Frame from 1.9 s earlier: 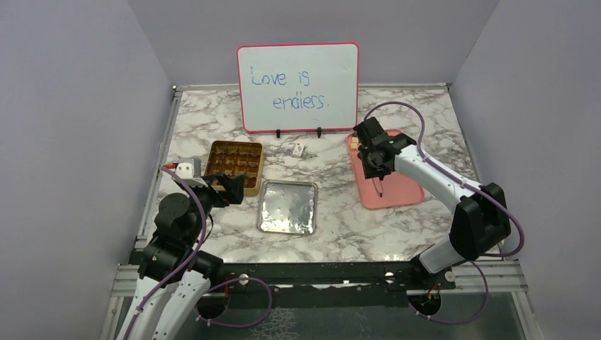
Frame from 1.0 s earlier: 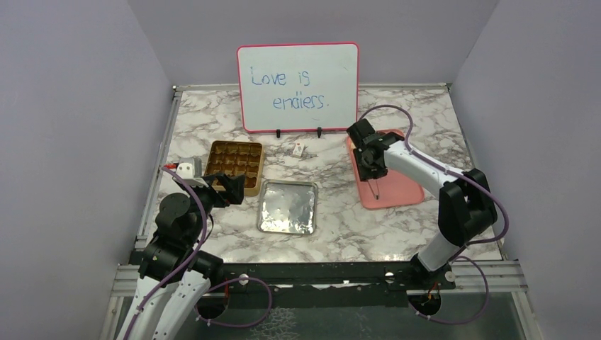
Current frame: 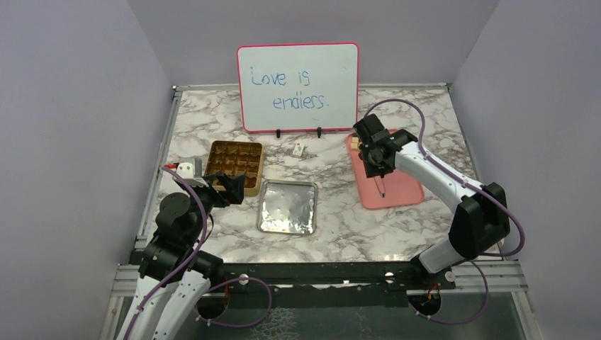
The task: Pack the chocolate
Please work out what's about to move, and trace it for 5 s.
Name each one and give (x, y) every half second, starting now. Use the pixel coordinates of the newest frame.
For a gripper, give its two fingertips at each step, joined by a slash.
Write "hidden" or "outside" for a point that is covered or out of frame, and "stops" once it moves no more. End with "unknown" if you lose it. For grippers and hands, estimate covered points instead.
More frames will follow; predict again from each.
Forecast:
pink-tipped metal tongs: (375, 172) (380, 169) (382, 172) (381, 174) (382, 171) (373, 168) (338, 170) (264, 182) (232, 184) (231, 189) (232, 190)
small chocolate piece: hidden hidden hidden hidden hidden (361, 139) (322, 141) (245, 164) (212, 169) (212, 177) hidden
robot's left gripper: (215, 174)/(243, 174) (215, 174)/(243, 174) (215, 174)/(243, 174) (217, 174)/(245, 175) (217, 174)/(245, 175) (206, 166)/(235, 166) (189, 153)/(220, 153) (179, 153)/(210, 153) (171, 158)/(201, 157) stops
robot's right gripper: (373, 174)/(380, 173) (381, 173)/(389, 172) (379, 177)/(388, 176) (379, 178)/(387, 177) (380, 174)/(386, 173) (380, 173)/(386, 172) (340, 177)/(345, 176) (270, 195)/(275, 191) (236, 196)/(241, 192) (238, 201)/(244, 196) (240, 205)/(246, 199)

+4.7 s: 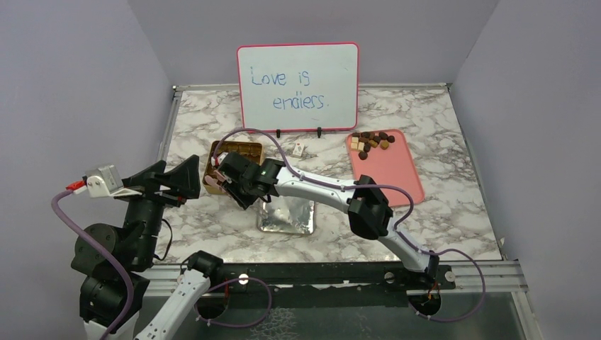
pink-tipped metal tongs: (231, 192) (237, 190) (262, 193) (293, 194) (305, 193) (325, 184) (358, 164) (381, 149) (389, 144) (388, 146) (389, 149)
robot's left gripper: (165, 159)/(196, 155) (175, 161)/(206, 155) (203, 165)/(232, 162) (246, 161)/(270, 160) (256, 174)/(279, 172) (261, 172)/(283, 173) (251, 171)/(275, 174) (252, 171)/(276, 176) (253, 172)/(277, 177) (251, 173)/(275, 177) (246, 171)/(271, 175)
robot's right gripper: (240, 205)/(246, 199) (246, 206)/(252, 200) (271, 202)/(278, 195) (295, 205)/(301, 200) (301, 198)/(308, 193) (323, 196)/(331, 191) (360, 166)/(368, 165) (391, 154)/(399, 154) (388, 151)/(397, 151) (386, 156)/(394, 156) (389, 157)/(396, 158)

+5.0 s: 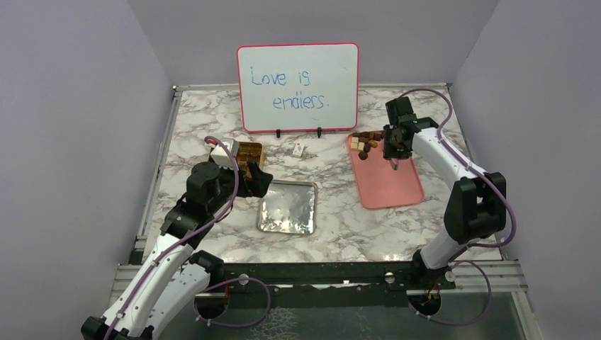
pink-tipped metal tongs: (390, 148) (386, 150) (356, 161) (307, 170) (279, 173) (269, 178) (271, 175) (284, 167) (330, 166) (371, 165) (372, 166)
round caramel chocolate: hidden (372, 132) (339, 142) (284, 154) (256, 159) (248, 163) hidden hidden hidden hidden hidden
robot's left gripper: (247, 171)/(272, 175) (239, 169)/(265, 171) (229, 166)/(256, 167) (205, 165)/(234, 162) (198, 166)/(227, 162) (197, 166)/(226, 162) (197, 165)/(227, 162) (203, 165)/(232, 161) (237, 170)/(264, 172) stops
robot's right gripper: (389, 157)/(395, 158) (390, 157)/(395, 158) (359, 165)/(365, 164) (304, 179)/(309, 177) (269, 177)/(275, 173) (268, 185)/(274, 181) (269, 183)/(276, 177) (287, 176)/(295, 170) (328, 172)/(337, 168) (372, 168)/(381, 167) (370, 171)/(379, 169)

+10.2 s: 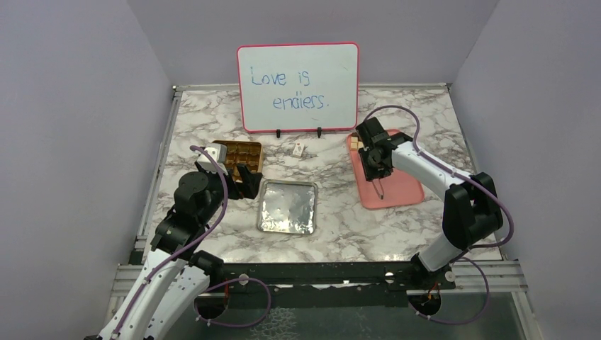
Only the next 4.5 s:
pink-tipped metal tongs: (372, 174) (377, 175) (379, 174) (375, 175) (376, 176) (378, 177) (367, 173) (347, 168) (309, 173) (272, 178)
round dark chocolate: hidden hidden (367, 160) hidden hidden hidden hidden (333, 144) (294, 152) (254, 160)
robot's left gripper: (233, 169)/(260, 173) (233, 169)/(260, 172) (232, 169)/(259, 172) (232, 169)/(259, 172) (231, 168)/(258, 172) (231, 168)/(258, 172) (230, 168)/(257, 172) (218, 161)/(246, 162) (203, 158)/(231, 157) (199, 162)/(227, 161)
robot's right gripper: (371, 179)/(378, 177) (377, 178)/(384, 176) (378, 177)/(386, 175) (373, 179)/(381, 178) (375, 180)/(381, 179) (378, 179)/(384, 178) (377, 177)/(382, 176) (347, 176)/(352, 174) (294, 188)/(299, 184) (265, 191)/(270, 188)

